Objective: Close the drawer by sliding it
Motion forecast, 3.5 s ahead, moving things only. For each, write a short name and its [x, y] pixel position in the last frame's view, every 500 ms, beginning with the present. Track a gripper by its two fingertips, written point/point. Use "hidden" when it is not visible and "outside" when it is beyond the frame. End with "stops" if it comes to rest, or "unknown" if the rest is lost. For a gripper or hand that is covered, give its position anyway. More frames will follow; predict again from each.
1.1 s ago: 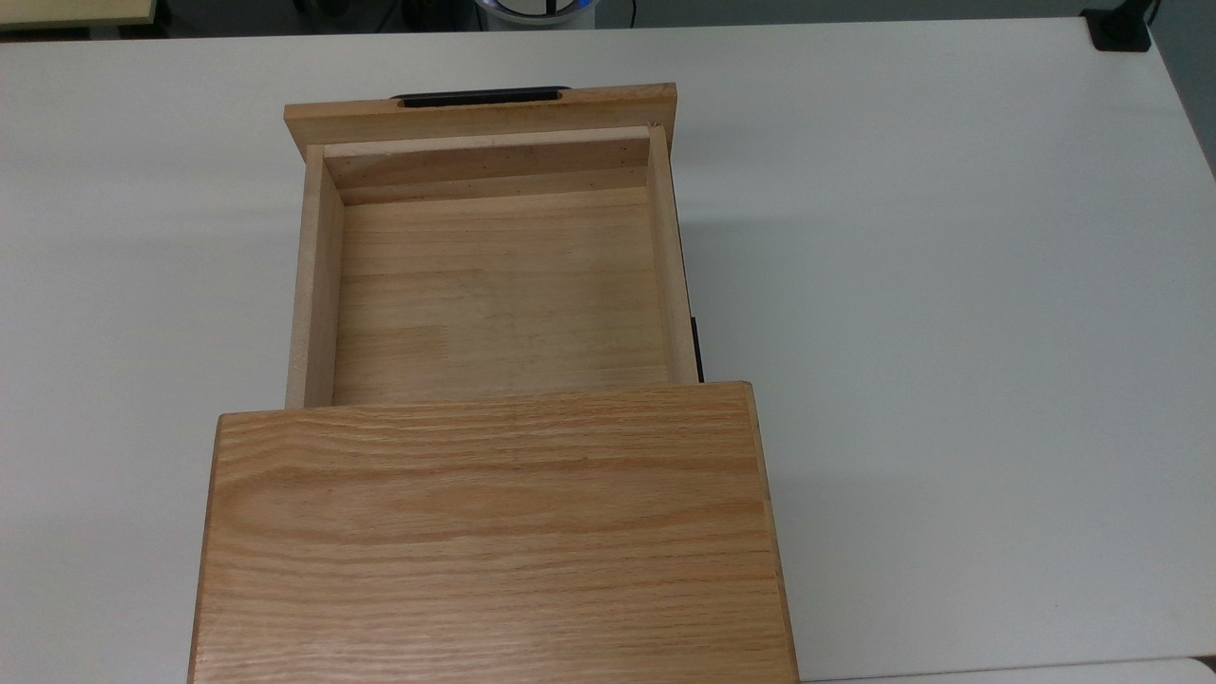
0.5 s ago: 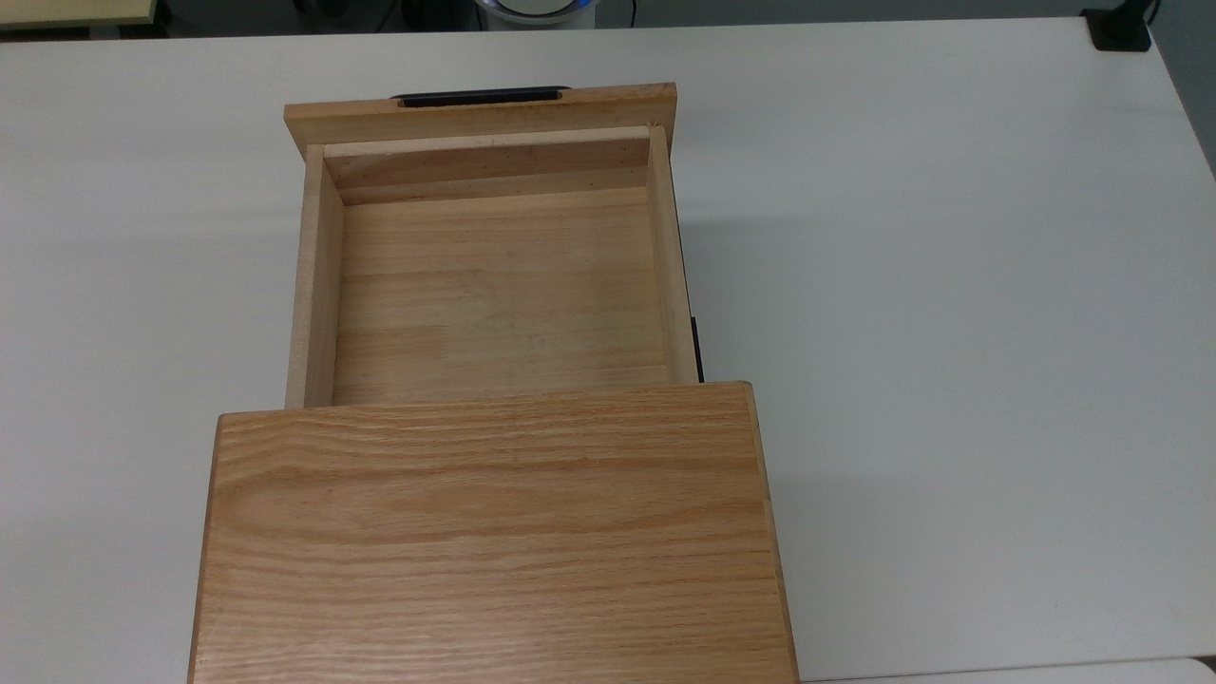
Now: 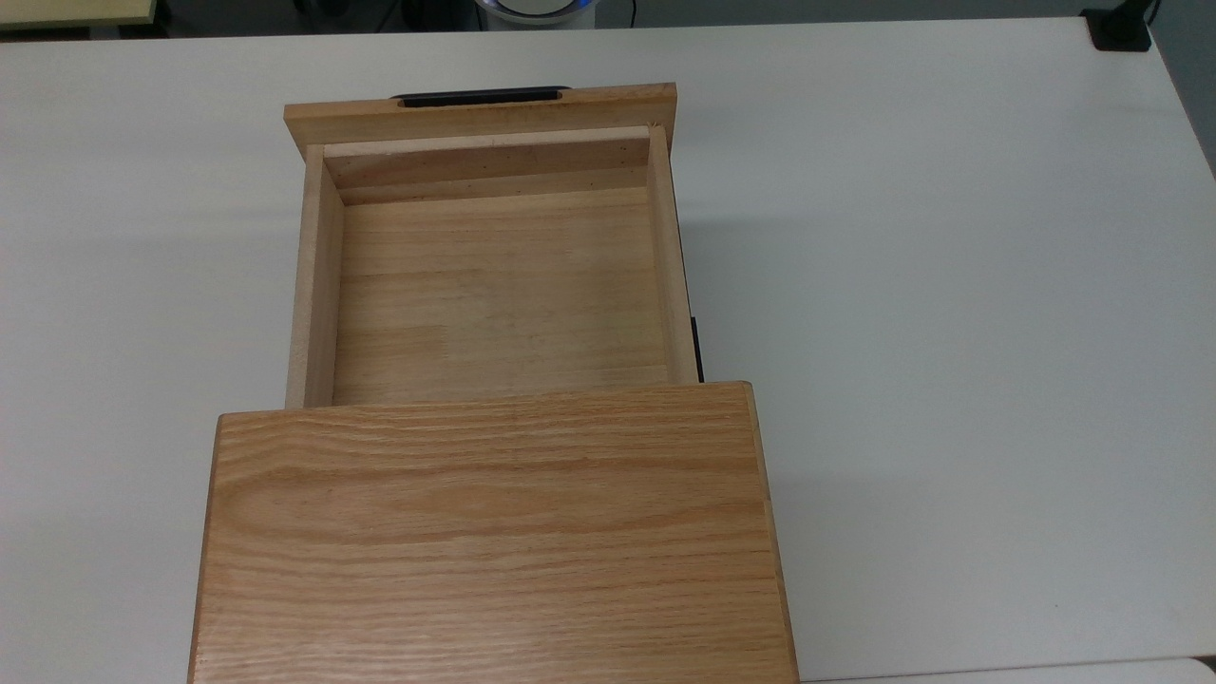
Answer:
wooden drawer with black handle: [492, 272] [492, 272] [492, 272] [492, 319] [494, 437] [497, 537] [498, 589] [498, 591]
gripper: outside outside [481, 25]/[501, 25] [485, 146]/[505, 146] [480, 238]/[502, 238] [476, 355]/[498, 357] [471, 390]/[492, 392] [460, 286]/[512, 292]

